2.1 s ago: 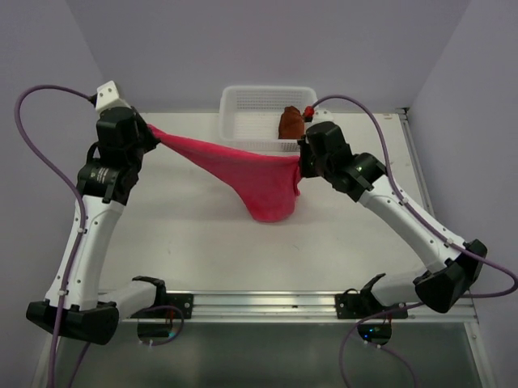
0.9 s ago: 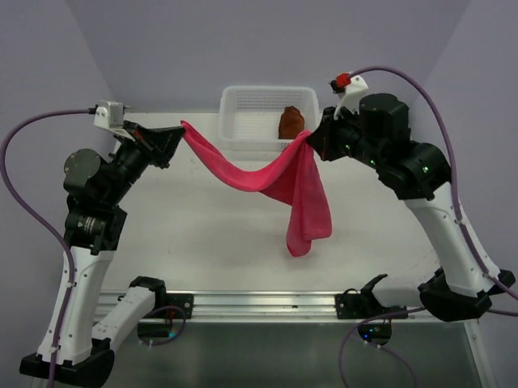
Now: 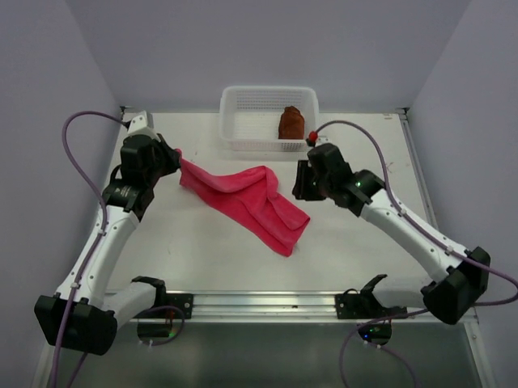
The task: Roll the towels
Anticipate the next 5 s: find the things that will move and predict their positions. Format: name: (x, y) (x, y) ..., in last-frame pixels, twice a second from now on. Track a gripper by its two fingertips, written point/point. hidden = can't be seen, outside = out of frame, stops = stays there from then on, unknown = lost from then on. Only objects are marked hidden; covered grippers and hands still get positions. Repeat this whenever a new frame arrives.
pink towel: (246, 202) (246, 203) (246, 204) (246, 204) (246, 204) (246, 204) (246, 203) (246, 199) (250, 189) (254, 184) (258, 173)
robot's left gripper: (178, 153)/(178, 153) (171, 161)/(171, 161) (169, 167)/(169, 167) (170, 167)/(170, 167) (171, 167)/(171, 167) (172, 167)/(172, 167) (173, 168)/(173, 168) (174, 167)/(174, 167) (169, 153)/(169, 153) (163, 162)/(163, 162) (163, 159)/(163, 159)
robot's right gripper: (294, 191)/(302, 191) (290, 242)/(299, 244) (281, 244)/(289, 247) (282, 252)/(291, 257) (279, 254)/(290, 260) (276, 252)/(286, 257) (283, 253)/(284, 254) (308, 235)/(308, 235) (324, 173)/(324, 173) (332, 159)/(333, 159) (334, 151)/(335, 152)

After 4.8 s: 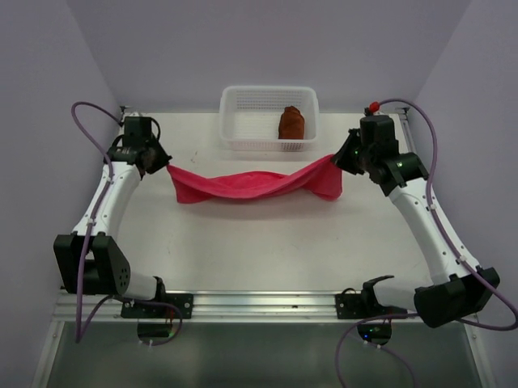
pink towel: (256, 183) (260, 159) (249, 196) (252, 214) (252, 213) (252, 206) (251, 200) (250, 196) stops
robot's left gripper: (166, 162)/(166, 162) (152, 135)/(152, 135) (160, 195)/(160, 195) (165, 216)/(165, 216) (167, 223)/(167, 223) (163, 197)/(163, 197) (163, 178)/(163, 178) (163, 170)/(163, 170) (165, 172)/(165, 172) (167, 170)/(168, 168) (163, 168)/(166, 164)
robot's right gripper: (334, 159)/(334, 159) (340, 123)/(340, 123) (335, 205)/(336, 205) (332, 229)/(332, 229) (336, 233)/(337, 233) (336, 209)/(337, 209) (333, 195)/(333, 196) (335, 185)/(335, 185) (334, 185)/(334, 185) (329, 183)/(330, 183) (329, 178)/(334, 182)

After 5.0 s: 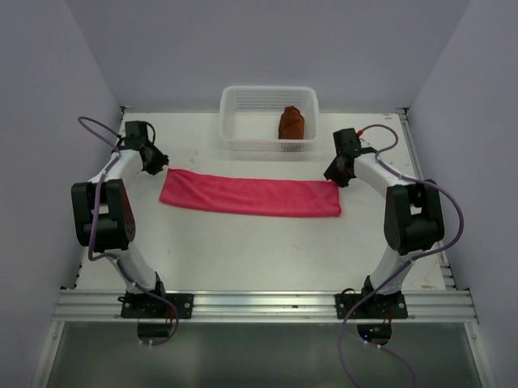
pink towel: (250, 195) (250, 195) (250, 195) (250, 195) (251, 195) (257, 196) (273, 198) (270, 196) (268, 194) (260, 194) (256, 194)
robot's left gripper: (162, 167)/(166, 163) (170, 174)/(174, 170) (176, 191)/(180, 187) (170, 184)/(175, 181) (171, 184)/(176, 181) (172, 184)/(177, 180) (173, 183)/(179, 180) (178, 183)/(184, 179) (180, 183)/(186, 180) (183, 184)/(190, 180) (185, 184)/(191, 180)
robot's right gripper: (329, 179)/(335, 183) (341, 188)/(350, 194) (338, 203)/(347, 211) (336, 201)/(347, 208) (334, 202)/(341, 205) (342, 203)/(342, 203) (369, 196)/(369, 196) (367, 167)/(367, 167) (297, 160)/(298, 160) (258, 169)/(258, 169) (244, 173)/(244, 173)

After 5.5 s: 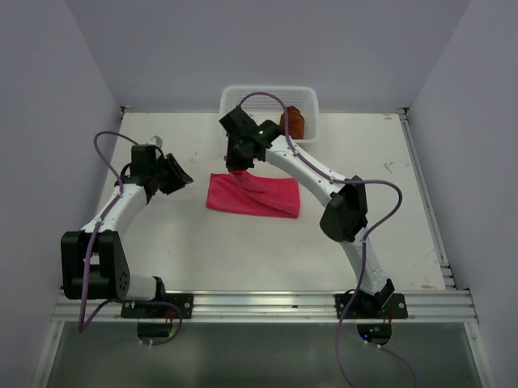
robot's left gripper: (185, 184)/(192, 180) (186, 184)/(192, 180) (185, 184)/(192, 180) (195, 184)/(202, 181) (204, 182)/(211, 180) (207, 187)/(214, 184) (210, 183)/(216, 181) (214, 184)/(214, 184) (212, 175)/(212, 175) (212, 167)/(212, 167) (212, 166)/(212, 166)
robot's right gripper: (231, 169)/(231, 169) (224, 179)/(224, 179) (211, 181)/(221, 183) (271, 186)/(274, 187) (289, 204)/(290, 204) (290, 212)/(291, 212) stops

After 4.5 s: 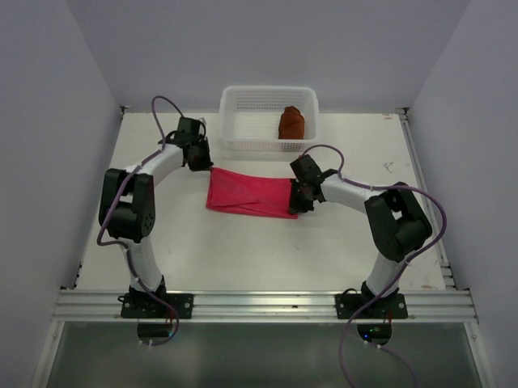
robot's left gripper: (212, 168)/(212, 168) (213, 167)/(213, 167) (206, 164)/(212, 163) (211, 186)/(218, 185) (211, 194)/(219, 193) (214, 200)/(217, 200) (214, 197)/(214, 197) (213, 196)/(213, 196) (208, 212)/(210, 212) (201, 209)/(208, 207) (218, 167)/(233, 165)
robot's right gripper: (290, 212)/(291, 213) (290, 212)/(291, 212) (290, 212)/(291, 212) (290, 212)/(291, 212) (290, 212)/(291, 212) (290, 212)/(291, 212) (290, 211)/(295, 212) (293, 203)/(300, 204) (292, 198)/(300, 199) (295, 198)/(304, 200) (300, 210)/(311, 216)

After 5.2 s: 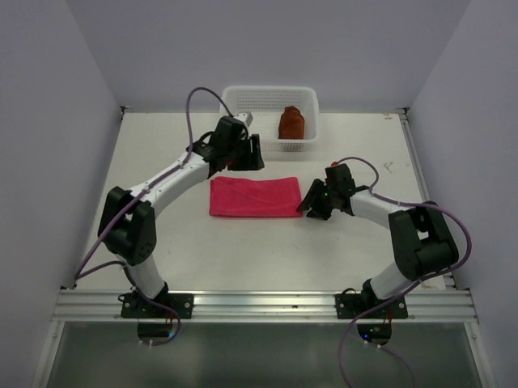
robot's left gripper: (248, 165)/(263, 165) (285, 172)/(299, 175) (291, 187)/(304, 191) (293, 185)/(304, 187) (294, 186)/(299, 187) (295, 186)/(298, 187) (300, 185)/(302, 185) (301, 186)/(302, 186) (298, 186)/(299, 186) (294, 187)/(294, 187) (291, 189)/(291, 189)
robot's right gripper: (298, 209)/(307, 214) (298, 213)/(303, 216) (298, 213)/(300, 215) (298, 213)/(300, 214) (298, 213)/(299, 214) (298, 215)/(300, 216) (303, 217)/(304, 217) (308, 216)/(309, 215) (308, 215)/(309, 214) (303, 217)/(304, 217) (301, 219)/(303, 218)

